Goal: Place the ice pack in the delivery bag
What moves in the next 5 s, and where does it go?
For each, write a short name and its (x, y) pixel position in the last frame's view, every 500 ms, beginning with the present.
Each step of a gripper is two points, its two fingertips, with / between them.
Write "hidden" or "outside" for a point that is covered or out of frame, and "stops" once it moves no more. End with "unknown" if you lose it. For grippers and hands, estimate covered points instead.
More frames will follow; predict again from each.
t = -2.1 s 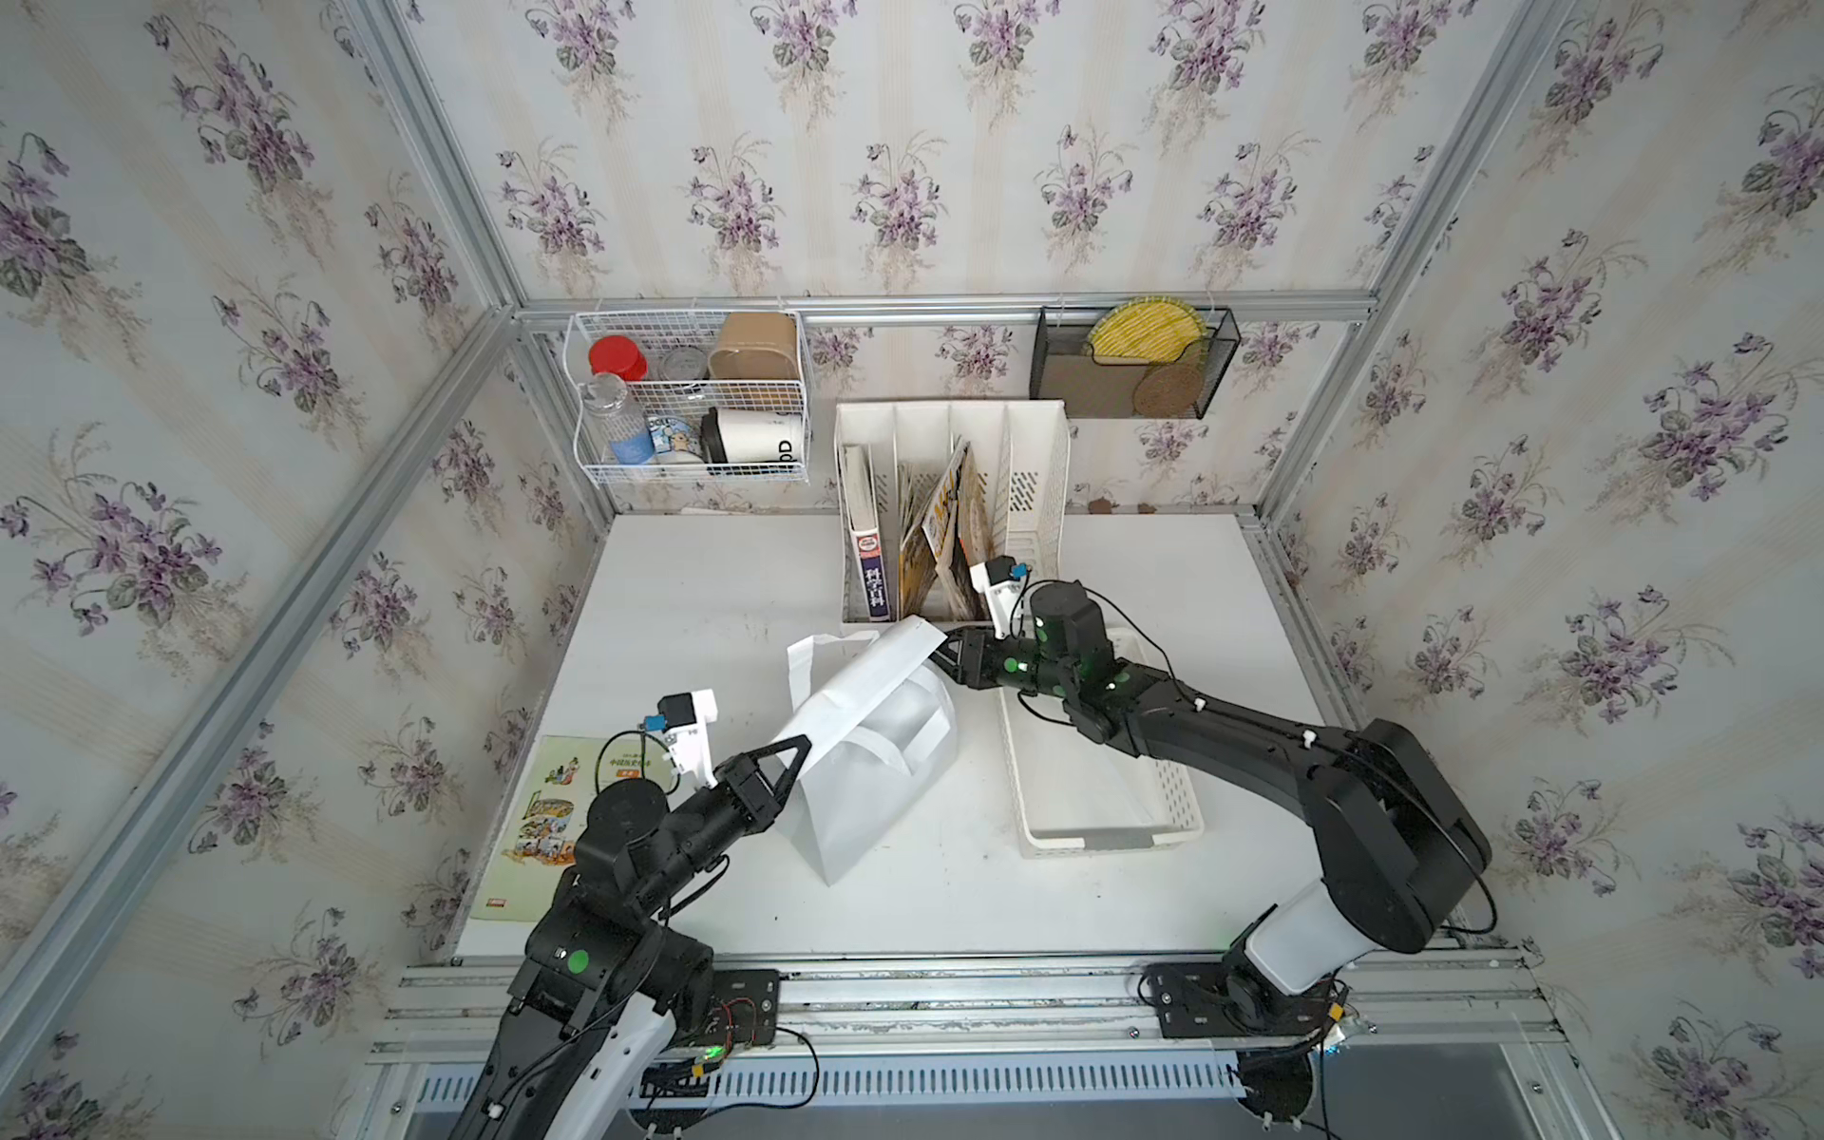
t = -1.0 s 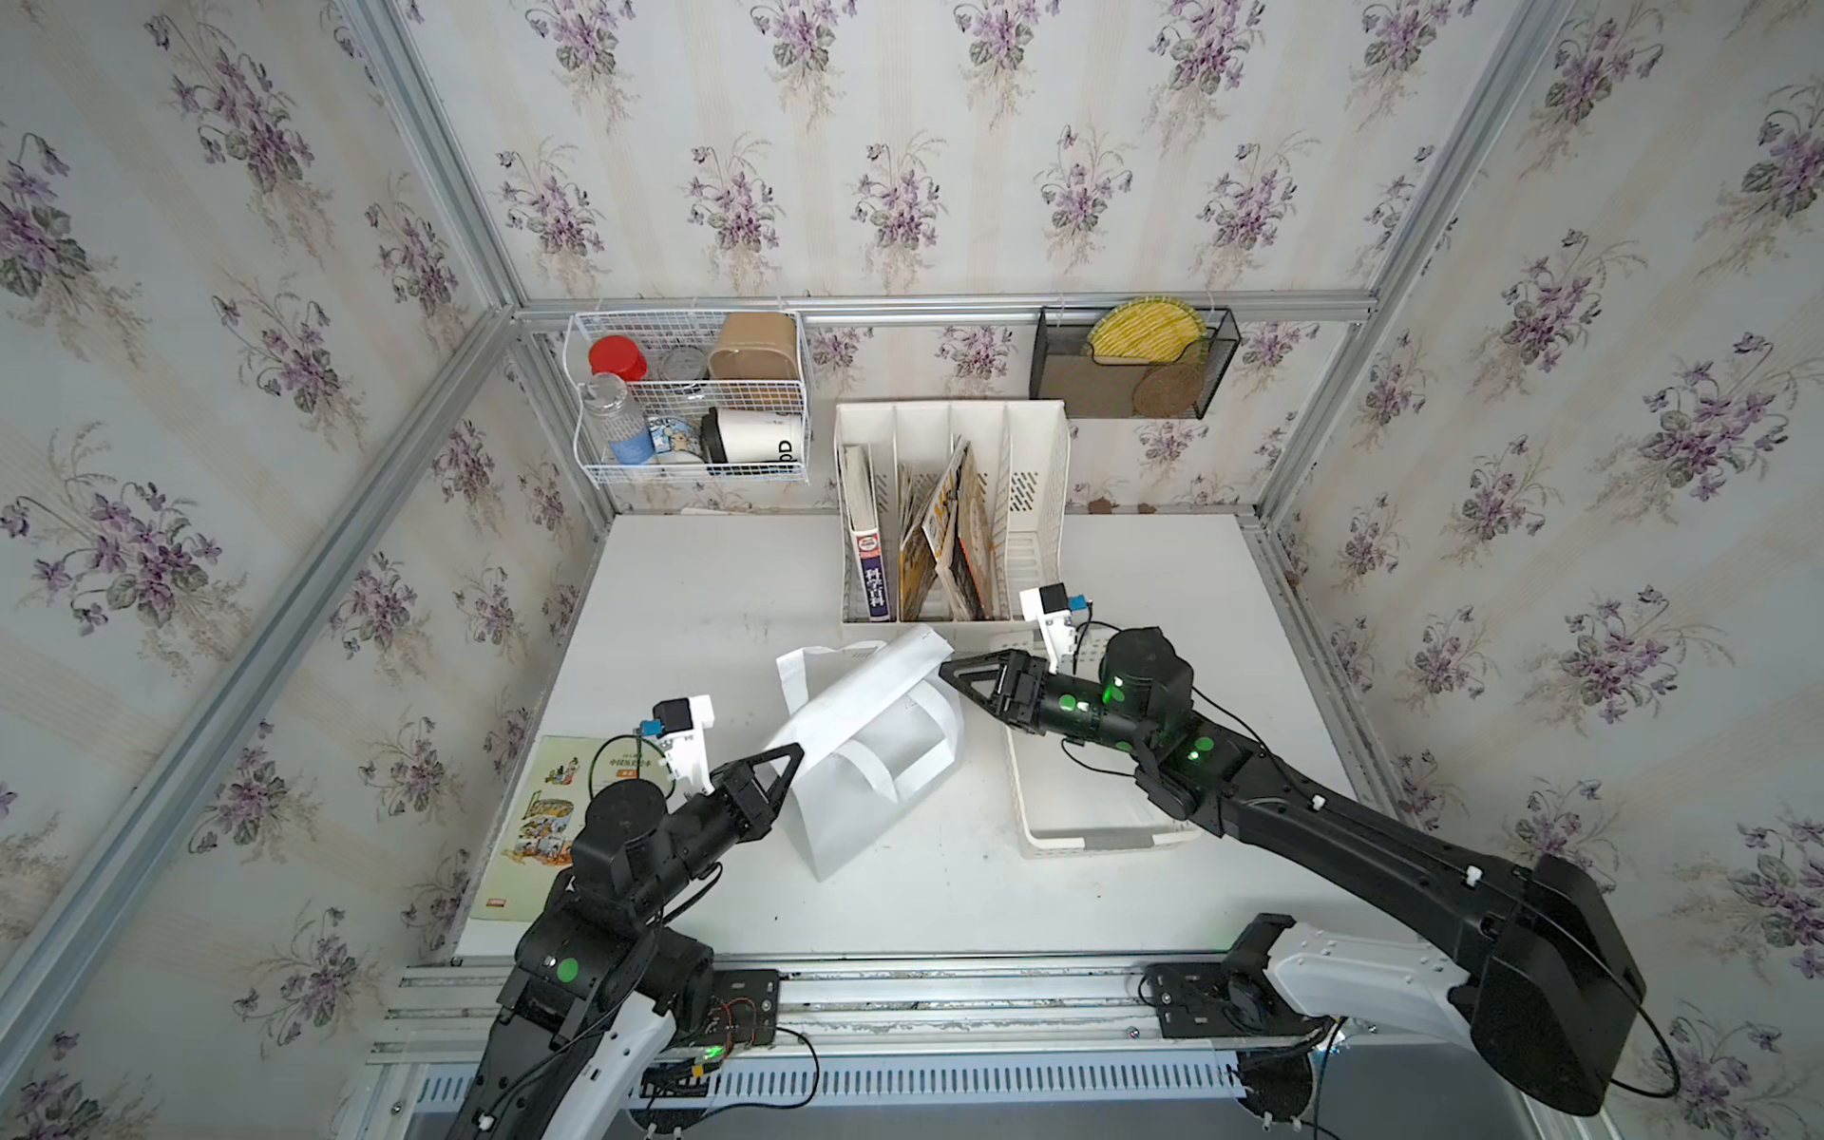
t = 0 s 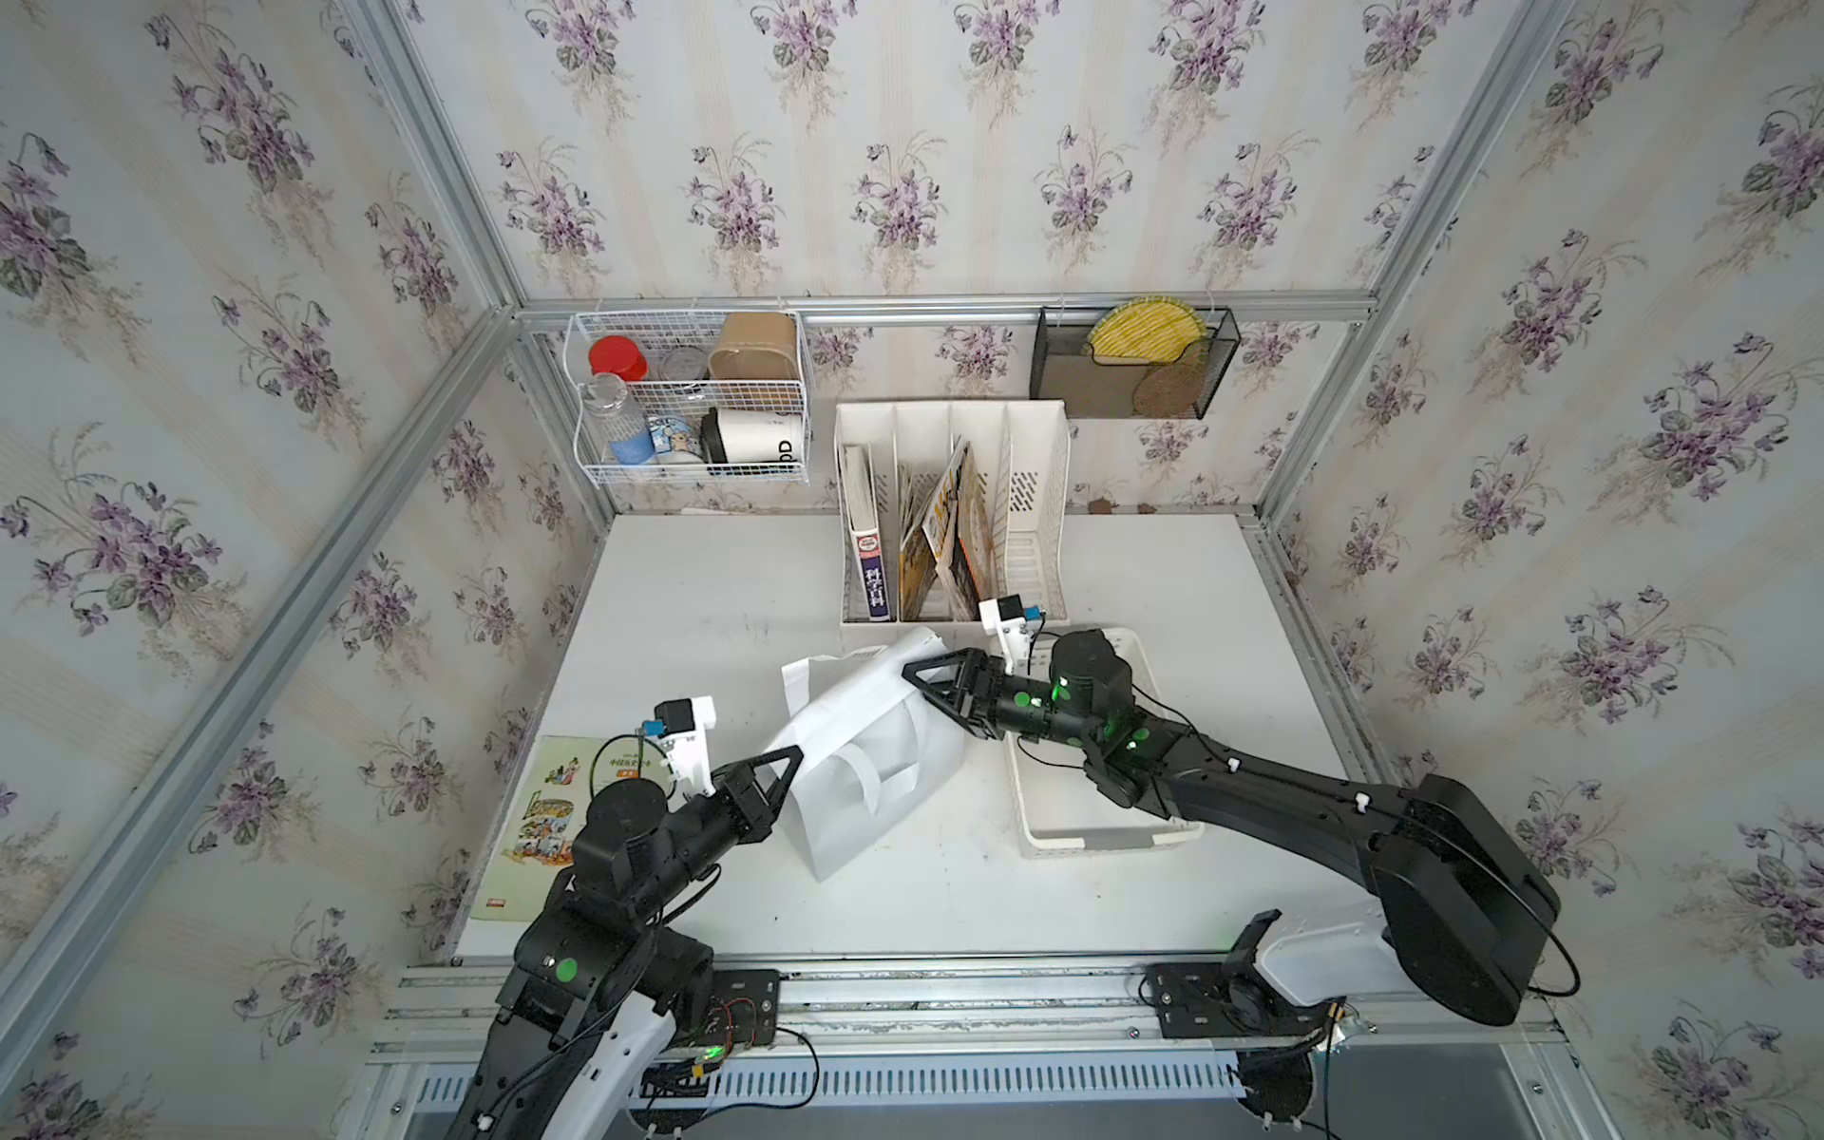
robot's left gripper: (799, 753)/(801, 753) (799, 756)/(800, 756) (798, 762)/(799, 762) (803, 767)/(804, 766) (795, 767)/(797, 767) (793, 769)/(794, 769) (789, 770)/(791, 770) (781, 779)/(793, 777) (728, 772)/(759, 770) (807, 723)/(834, 729) (819, 675)/(863, 691)
robot's right gripper: (906, 671)/(922, 690) (910, 678)/(928, 697) (925, 690)/(948, 716) (903, 665)/(923, 691) (909, 674)/(926, 695) (912, 672)/(922, 684) stops

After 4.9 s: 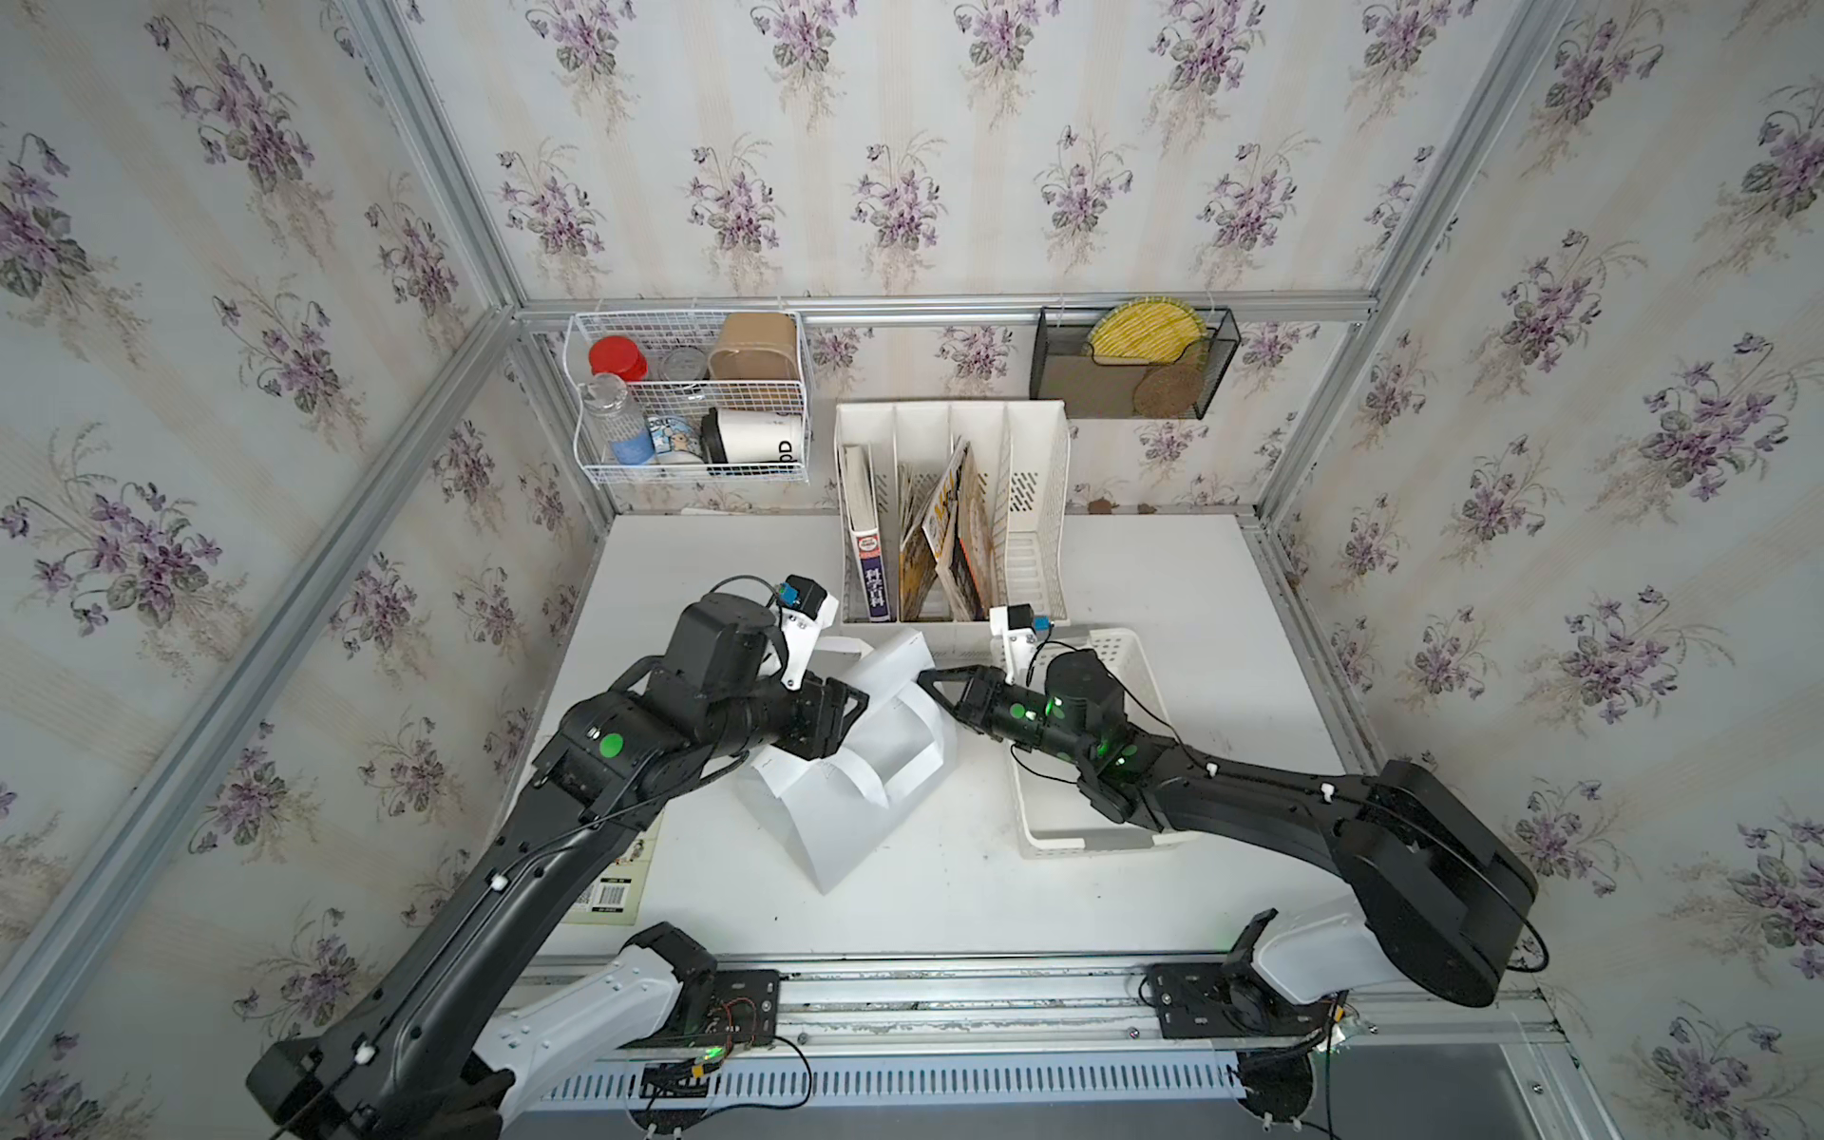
robot's left gripper: (822, 685)/(865, 701) (821, 685)/(861, 703) (833, 700)/(854, 709) (839, 703)/(850, 708) (842, 688)/(870, 699) (867, 673)/(891, 681) (881, 671)/(893, 675) (890, 652)/(920, 661) (903, 641)/(931, 650) (917, 646)/(920, 648) (866, 667)/(897, 678)
robot's right gripper: (920, 677)/(922, 679) (917, 683)/(919, 686) (916, 686)/(919, 689) (935, 691)/(945, 696) (909, 706)/(925, 711) (912, 718)/(926, 722) stops

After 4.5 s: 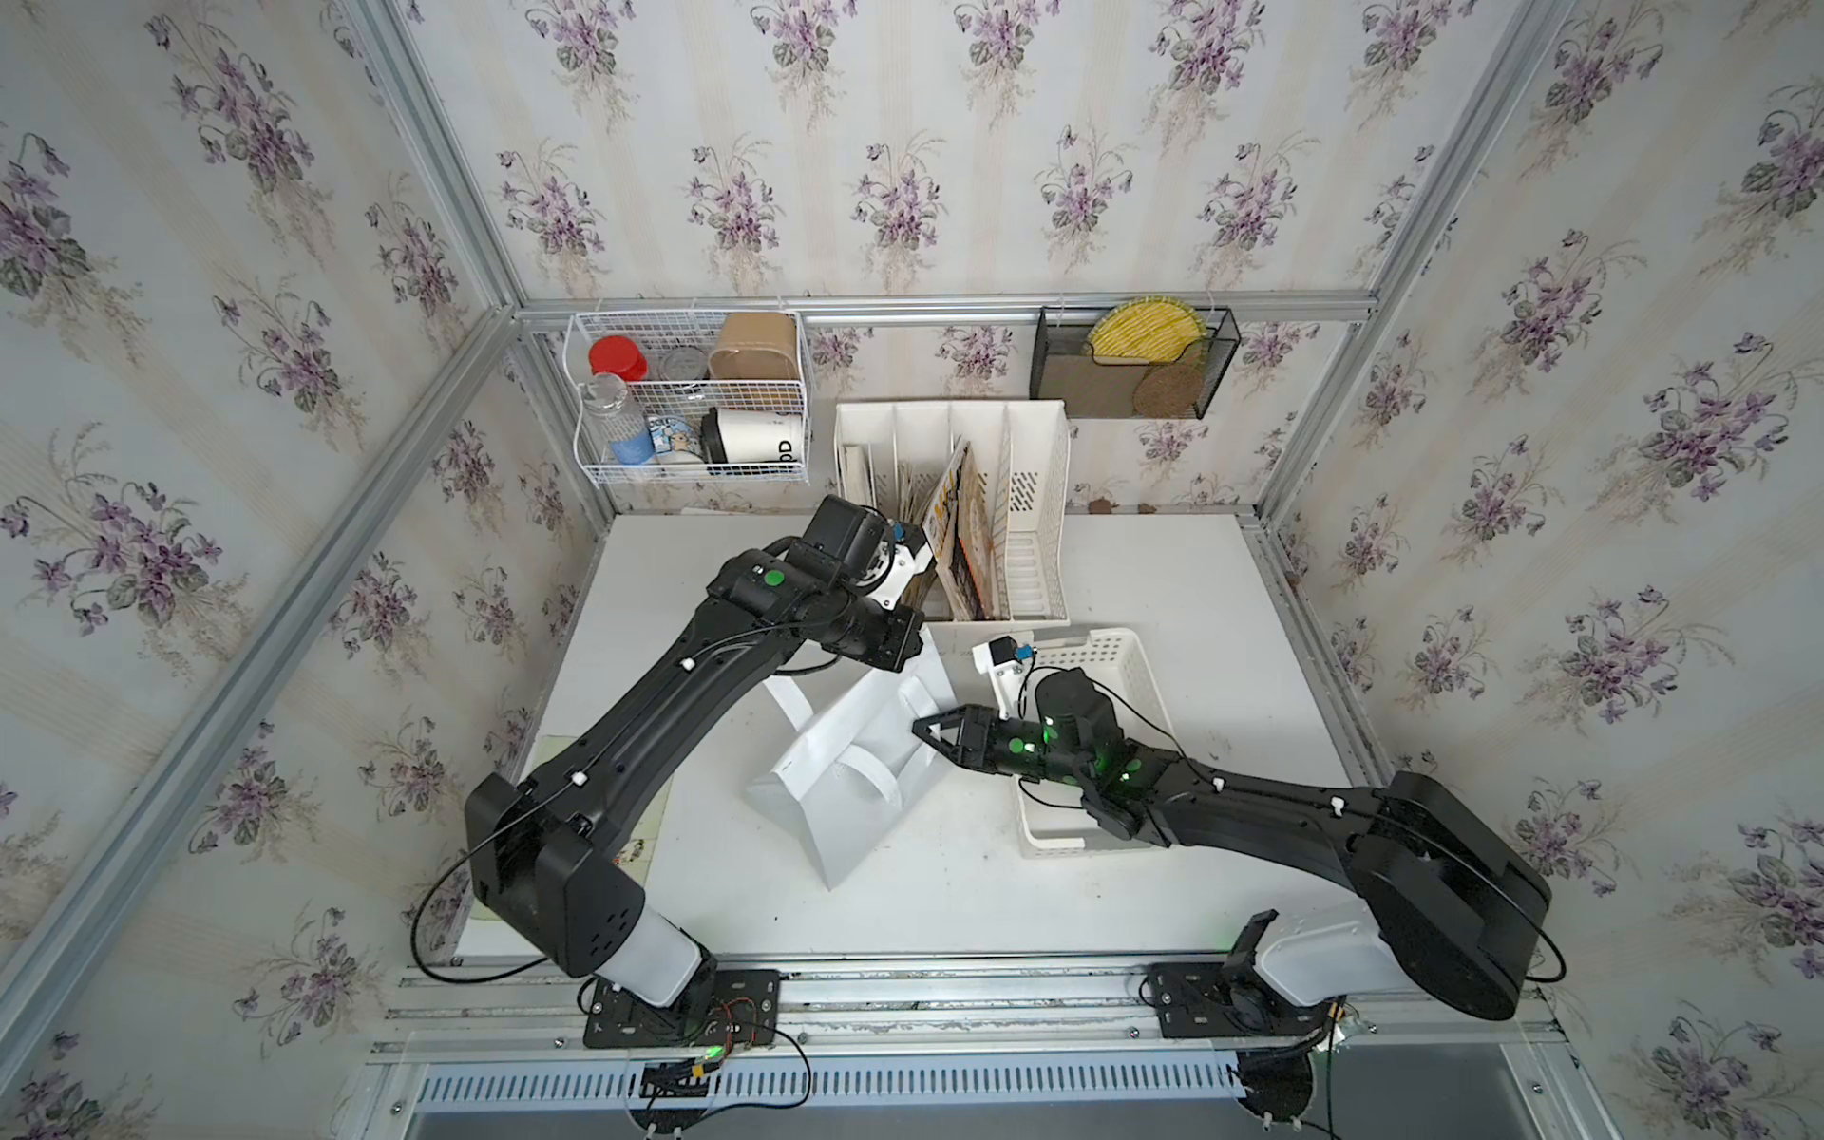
white delivery bag: (855, 758) (857, 758) (859, 758) (861, 758) (862, 760) (863, 761) (874, 734) (888, 712) stops
robot's left gripper: (917, 646)/(920, 648) (866, 667)/(897, 678) (860, 704)/(882, 711) (867, 694)/(878, 697) (833, 725)/(870, 735) (853, 735)/(856, 736) (841, 693)/(844, 693) (867, 672)/(870, 671) (889, 700)/(891, 699) (868, 662)/(922, 648) (809, 583)/(866, 585)
robot's right gripper: (914, 727)/(927, 731) (915, 726)/(928, 730) (913, 728)/(928, 732) (914, 730)/(929, 734) (912, 731)/(928, 736) (909, 730)/(924, 736) (932, 703)/(952, 709) (1042, 688)/(1078, 699) (1083, 712)/(1129, 736) (1071, 708)/(1121, 732) (1095, 685)/(1145, 701)

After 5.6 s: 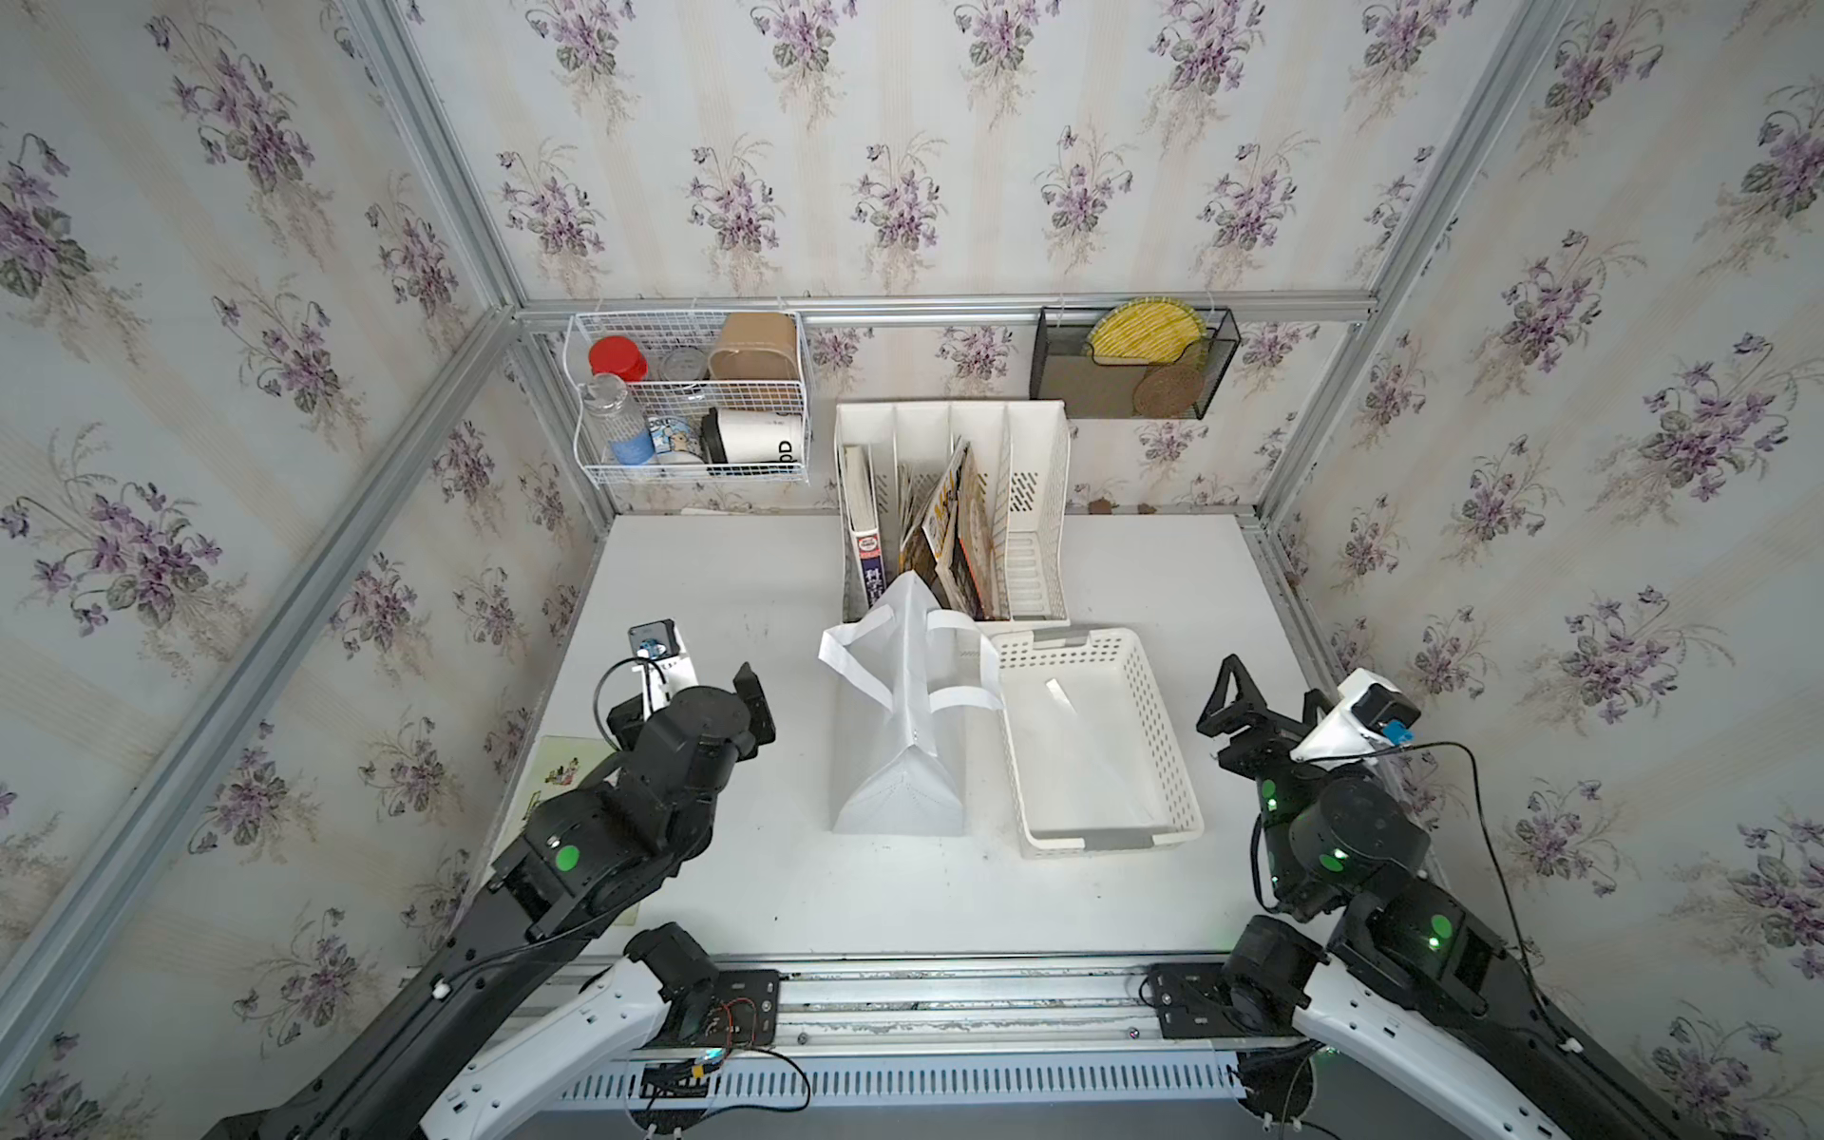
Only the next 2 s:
robot's left gripper: (664, 687)/(746, 668) (591, 702)/(666, 658) (632, 727)/(705, 703) (635, 682)/(708, 664) (662, 693)/(731, 681)
robot's right gripper: (1228, 658)/(1306, 690) (1282, 610)/(1359, 653) (1220, 665)/(1291, 692) (1183, 661)/(1253, 679) (1174, 648)/(1245, 661)

